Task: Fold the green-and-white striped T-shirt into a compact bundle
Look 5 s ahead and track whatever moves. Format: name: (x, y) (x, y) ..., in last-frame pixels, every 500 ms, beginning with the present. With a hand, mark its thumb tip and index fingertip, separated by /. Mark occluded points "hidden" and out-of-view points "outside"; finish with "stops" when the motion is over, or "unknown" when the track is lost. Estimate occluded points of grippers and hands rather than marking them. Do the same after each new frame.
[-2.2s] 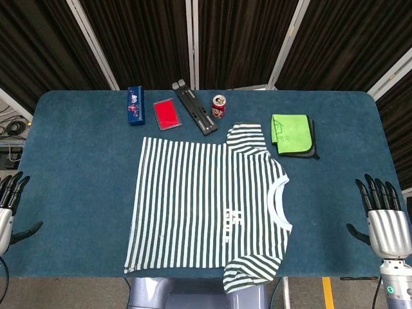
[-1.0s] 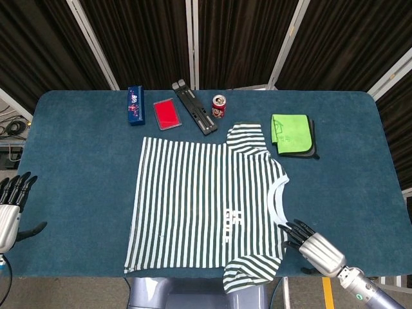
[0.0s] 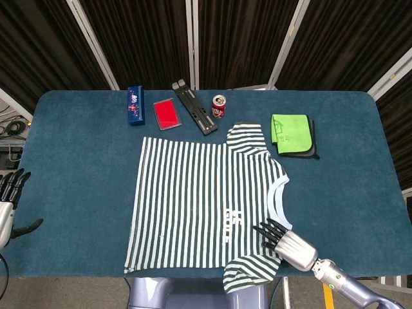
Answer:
left robot hand: (42, 220)/(30, 173) (44, 220)/(32, 173) (66, 230)/(61, 189) (99, 257)/(102, 247) (118, 271)/(122, 260) (124, 273)/(127, 264) (128, 273)/(131, 265) (131, 271)/(135, 262) (131, 269)/(135, 263) (129, 266)/(133, 261) (128, 268)/(131, 263)

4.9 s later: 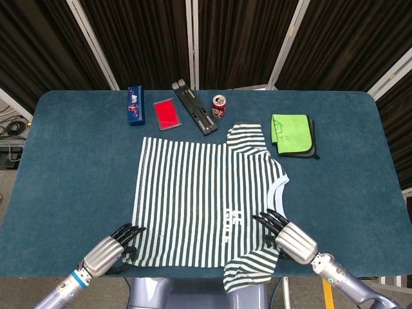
green-and-white striped T-shirt: (209, 206) (208, 208) (203, 221) (201, 230) (200, 234) (200, 237) (202, 233) (204, 217) (205, 207) (206, 201) (206, 199)
left robot hand: (129, 265)/(133, 260) (125, 275)/(128, 270) (116, 292)/(120, 287) (112, 304)/(117, 300) (112, 308)/(117, 305) (112, 308)/(117, 307) (114, 288)/(117, 284) (116, 242)/(119, 237) (124, 207)/(127, 201) (125, 188)/(129, 182) (127, 183)/(130, 177)
right robot hand: (272, 250)/(267, 244) (270, 263)/(265, 257) (265, 280)/(260, 275) (266, 290)/(261, 285) (266, 296)/(261, 292) (267, 300)/(262, 296) (268, 279)/(263, 273) (271, 240)/(265, 233) (268, 205)/(262, 198) (268, 187)/(263, 182) (270, 183)/(265, 177)

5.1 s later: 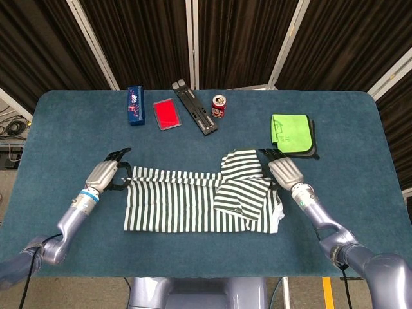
left robot hand: (127, 183)/(130, 177) (131, 179)/(137, 155) (124, 170)/(126, 140) (118, 166)/(119, 135) (112, 167)/(112, 135) (102, 173)/(103, 140) (73, 189)/(70, 151) (57, 191)/(52, 153) (53, 191)/(47, 153) stops
right robot hand: (270, 183)/(265, 177) (268, 183)/(263, 176) (269, 183)/(263, 175) (269, 182)/(262, 169) (272, 186)/(259, 152) (282, 198)/(267, 159) (270, 173)/(255, 132) (254, 161)/(245, 136) (247, 161)/(240, 143) (245, 163)/(237, 147) (244, 164)/(237, 149)

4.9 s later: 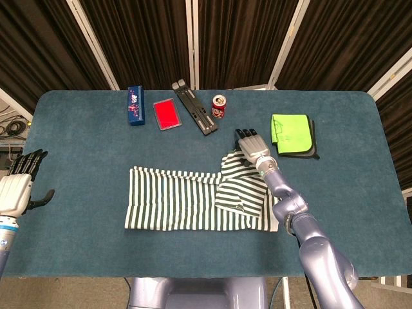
left robot hand: (53, 190)/(48, 153) (55, 189)/(49, 152) (55, 189)/(50, 151) (57, 190)/(52, 152) (58, 191)/(53, 152) (61, 192)/(56, 154) (63, 194)/(59, 155) (64, 194)/(61, 156) (65, 195)/(61, 156) (65, 196)/(62, 157) (75, 206)/(74, 160)
right robot hand: (244, 164)/(236, 148) (245, 164)/(238, 151) (244, 165)/(240, 156) (243, 163)/(240, 156) (242, 166)/(239, 160) (242, 174)/(239, 168) (245, 177)/(240, 170) (245, 188)/(239, 181) (245, 195)/(234, 182) (256, 207)/(232, 180) (295, 206)/(280, 166)

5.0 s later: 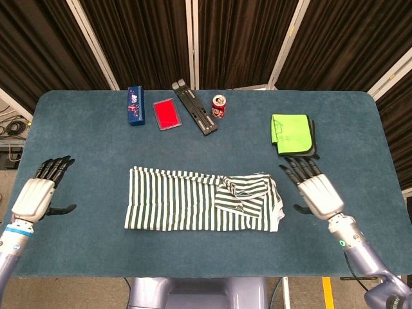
green-and-white striped T-shirt: (204, 201) (204, 201) (204, 201) (204, 201) (204, 201) (204, 201) (204, 201) (198, 202) (167, 202) (122, 202) (123, 201)
left robot hand: (75, 206)/(74, 160) (98, 205)/(104, 186) (118, 201)/(125, 191) (126, 203)/(135, 194) (131, 202)/(139, 195) (133, 201)/(140, 196) (133, 200)/(140, 195) (124, 199)/(131, 194) (90, 197)/(97, 192) (44, 194)/(51, 190) (59, 183)/(67, 176)
right robot hand: (295, 206)/(280, 166) (321, 207)/(323, 164) (327, 206)/(333, 163) (328, 205)/(335, 161) (329, 205)/(336, 160) (328, 205)/(336, 160) (328, 205)/(336, 160) (327, 205)/(335, 160) stops

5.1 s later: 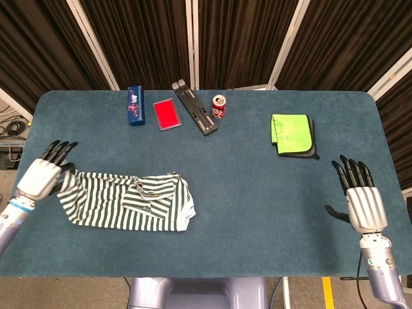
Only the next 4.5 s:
green-and-white striped T-shirt: (126, 201) (142, 200) (151, 201) stops
left robot hand: (66, 180)/(73, 173) (111, 175)/(119, 169) (160, 191)/(166, 185) (175, 198)/(183, 189) (172, 196)/(191, 168) (160, 189)/(175, 156) (157, 200)/(174, 168) (174, 212)/(192, 180) (183, 225)/(203, 194) (168, 218)/(181, 181)
right robot hand: (326, 206)/(333, 162) (330, 205)/(339, 160) (331, 204)/(341, 159) (331, 205)/(341, 159) (331, 205)/(340, 160) (330, 206)/(339, 160) (330, 205)/(340, 160) (330, 206)/(341, 160) (332, 206)/(343, 160) (333, 206)/(345, 161)

